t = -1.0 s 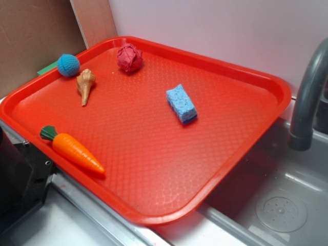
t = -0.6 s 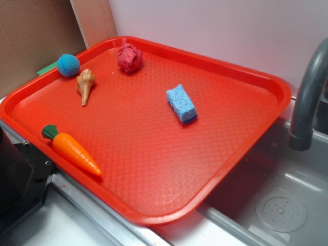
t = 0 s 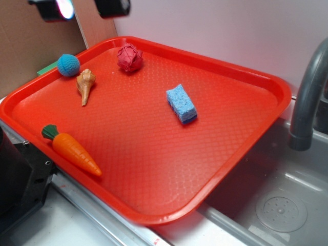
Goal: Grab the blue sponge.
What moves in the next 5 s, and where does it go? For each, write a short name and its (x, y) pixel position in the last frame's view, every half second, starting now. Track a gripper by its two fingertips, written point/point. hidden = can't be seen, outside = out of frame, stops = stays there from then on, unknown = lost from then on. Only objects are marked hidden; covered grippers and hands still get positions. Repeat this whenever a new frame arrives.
blue sponge: (181, 104) (181, 104) (181, 104) (181, 104) (173, 108) (160, 110) (152, 111) (152, 111) (152, 111) (151, 111) (145, 95)
robot's right gripper: (62, 20)/(108, 14) (57, 18)/(102, 7) (120, 61)/(161, 51) (149, 92)/(189, 88) (160, 106)/(188, 104) (120, 52)/(132, 54) (101, 22)/(112, 25) (148, 65)/(157, 87) (165, 96)/(166, 120) (157, 111)/(158, 134) (154, 108)/(156, 124)

